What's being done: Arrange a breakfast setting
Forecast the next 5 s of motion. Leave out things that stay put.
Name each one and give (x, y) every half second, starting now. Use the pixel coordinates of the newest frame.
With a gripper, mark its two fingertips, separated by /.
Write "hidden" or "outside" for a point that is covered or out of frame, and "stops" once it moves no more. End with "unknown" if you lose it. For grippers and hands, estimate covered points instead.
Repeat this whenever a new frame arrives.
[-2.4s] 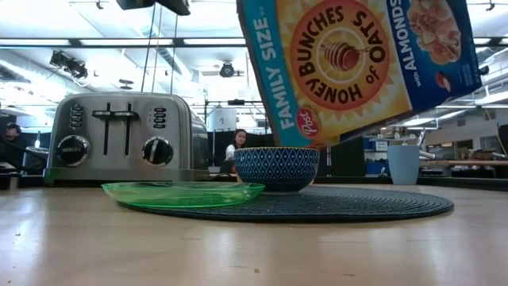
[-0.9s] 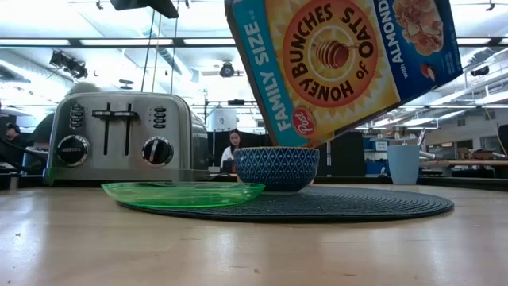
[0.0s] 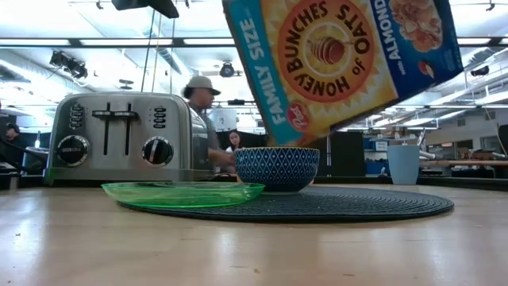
Honey Bunches of Oats cereal box: (343, 35) (360, 34) (380, 27) (392, 11) (402, 3) (405, 0) hidden hidden hidden hidden hidden
robot's left gripper: (179, 21)/outside (179, 20)/outside (192, 6)/outside outside outside outside outside outside outside outside outside
robot's right gripper: outside outside outside/(417, 2) outside/(430, 9) outside/(441, 3) outside outside outside outside outside outside

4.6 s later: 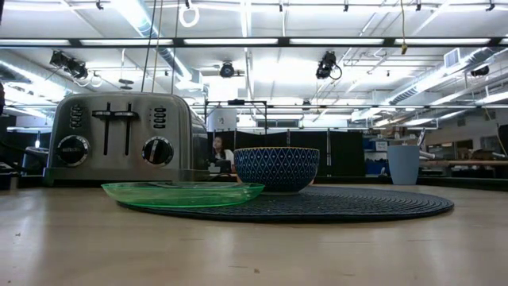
Honey Bunches of Oats cereal box: hidden hidden hidden hidden (474, 23) (498, 40) (505, 58) (506, 63) (506, 62) (506, 64) (506, 66)

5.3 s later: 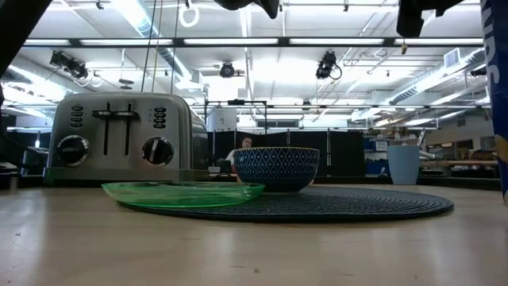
robot's left gripper: outside outside outside (418, 30)/outside outside (420, 29)/outside (394, 40)/(422, 8) (302, 39)/(312, 19) (234, 33)/(231, 19) (166, 45)/(159, 34) (139, 51)/(134, 42)
robot's right gripper: outside outside outside outside outside outside outside outside outside (297, 39)/(321, 54) (230, 87)/(251, 100)

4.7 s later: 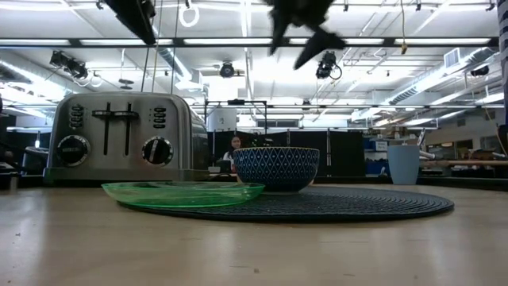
light orange container: (275, 168) (275, 168) (275, 168) (275, 168) (275, 168) (276, 168) (278, 168) (279, 168) (280, 168) (287, 168) (289, 168)
robot's left gripper: (155, 47)/(148, 37) (137, 49)/(132, 41) (141, 49)/(135, 44) (167, 43)/(168, 38) (172, 42)/(176, 36) (174, 41)/(178, 34) (173, 42)/(178, 35) (172, 43)/(176, 36) (172, 43)/(176, 37) stops
robot's right gripper: (267, 59)/(290, 73) (231, 100)/(251, 113) (224, 124)/(243, 137) (238, 135)/(261, 148) (249, 146)/(275, 161) (244, 162)/(269, 177) (259, 163)/(288, 172) (257, 162)/(286, 173) (269, 166)/(299, 173) (283, 174)/(312, 178) (280, 172)/(306, 176)

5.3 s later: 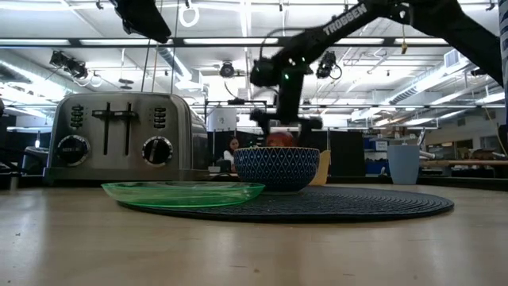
red apple: (280, 145) (235, 106) (210, 69) (208, 17) (205, 6) (203, 2) (201, 3) (210, 28) (224, 72) (229, 107) (228, 135)
robot's left gripper: (169, 43)/(172, 35) (147, 8)/outside (153, 29)/(148, 10) (193, 8)/outside outside outside outside outside (233, 49)/(233, 48) (232, 74)/(232, 73) (230, 106)/(230, 106)
robot's right gripper: (266, 145)/(291, 149) (207, 92)/(233, 102) (181, 68)/(209, 75) (182, 7)/(205, 16) outside outside outside outside outside outside outside

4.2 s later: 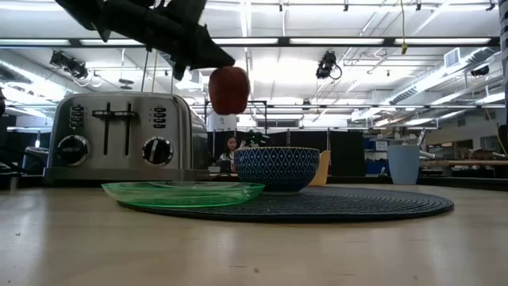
red apple: (229, 91) (229, 118) (228, 146) (233, 162) stops
robot's left gripper: (235, 63)/(235, 62) (232, 84)/(232, 84) (233, 118)/(233, 118) (237, 138)/(238, 137) (236, 135)/(240, 135) (234, 133)/(243, 133) (218, 90)/(227, 85) (192, 55)/(201, 51) (173, 88)/(183, 87) (180, 105)/(189, 105) (181, 104)/(183, 104)

